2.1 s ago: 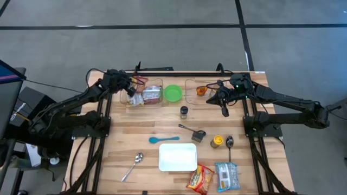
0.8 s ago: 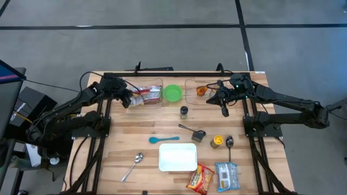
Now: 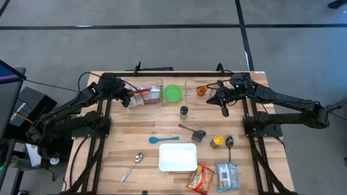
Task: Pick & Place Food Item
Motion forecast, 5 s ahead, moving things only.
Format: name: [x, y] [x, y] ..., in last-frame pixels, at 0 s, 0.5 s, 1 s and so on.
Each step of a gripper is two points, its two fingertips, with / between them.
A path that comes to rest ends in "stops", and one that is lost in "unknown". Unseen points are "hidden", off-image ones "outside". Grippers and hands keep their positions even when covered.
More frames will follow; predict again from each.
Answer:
robot's left gripper: [131, 91]/[134, 94] [135, 81]/[137, 84] [148, 85]/[149, 87] [148, 93]/[148, 93] [143, 97]/[143, 97] [140, 98]/[140, 98] [138, 92]/[138, 92] [136, 93]/[136, 93] [135, 93]/[135, 93] [142, 87]/[142, 87] [153, 100]/[153, 100]

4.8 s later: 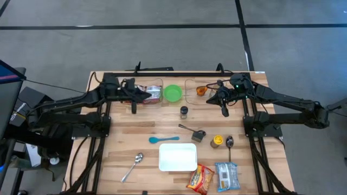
robot's left gripper: [152, 95]/[152, 95] [154, 117]/[154, 117] [150, 146]/[150, 146] [156, 133]/[156, 133] [159, 117]/[159, 117] stops
robot's right gripper: [206, 102]/[206, 102] [206, 102]/[206, 102] [206, 102]/[206, 102] [206, 102]/[206, 102] [206, 102]/[206, 102] [205, 102]/[205, 102] [207, 112]/[207, 111] [215, 124]/[215, 124] [221, 129]/[221, 129] [230, 145]/[230, 145] [240, 158]/[240, 158]

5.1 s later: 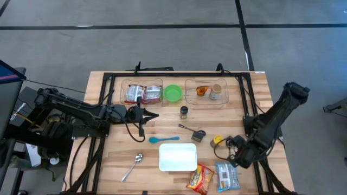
robot's right gripper: [240, 160]/[240, 160] [238, 166]/[238, 166] [237, 166]/[240, 164] [236, 163]/[240, 161] [235, 164]/[238, 162] [232, 167]/[236, 164] [232, 168]/[235, 166] [233, 167]/[233, 167] [233, 167]/[234, 167] [234, 169]/[234, 169] [233, 169]/[236, 167]

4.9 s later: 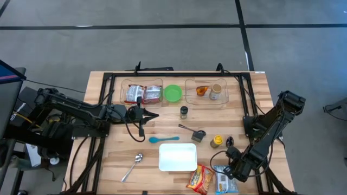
blue snack bag: [226, 179] [226, 179] [226, 179] [226, 179] [226, 179] [226, 179] [226, 175] [225, 170] [223, 167] [220, 161] [211, 156]
robot's right gripper: [233, 169]/[235, 167] [234, 168]/[236, 165] [235, 170]/[238, 168] [234, 171]/[236, 169] [234, 170]/[235, 169] [234, 169]/[234, 169] [236, 168]/[236, 168] [233, 163]/[233, 163] [230, 161]/[230, 161] [225, 162]/[225, 162] [216, 155]/[216, 155]

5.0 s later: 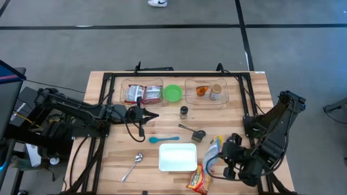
blue snack bag: [211, 156] [201, 148] [193, 132] [187, 137] [182, 146] [182, 148] [178, 146] [174, 149] [172, 151] stops
robot's left gripper: [159, 115]/[159, 115] [159, 115]/[159, 115] [159, 115]/[159, 115] [159, 115]/[159, 115] [161, 126]/[161, 126] [167, 126]/[167, 126] [168, 126]/[167, 129] [167, 129]/[164, 134] stops
robot's right gripper: [216, 155]/[216, 155] [204, 143]/[204, 143] [195, 126]/[195, 126] [184, 128]/[184, 128] [184, 143]/[184, 143] [183, 145]/[183, 145] [180, 143]/[180, 143] [175, 146]/[175, 146] stops

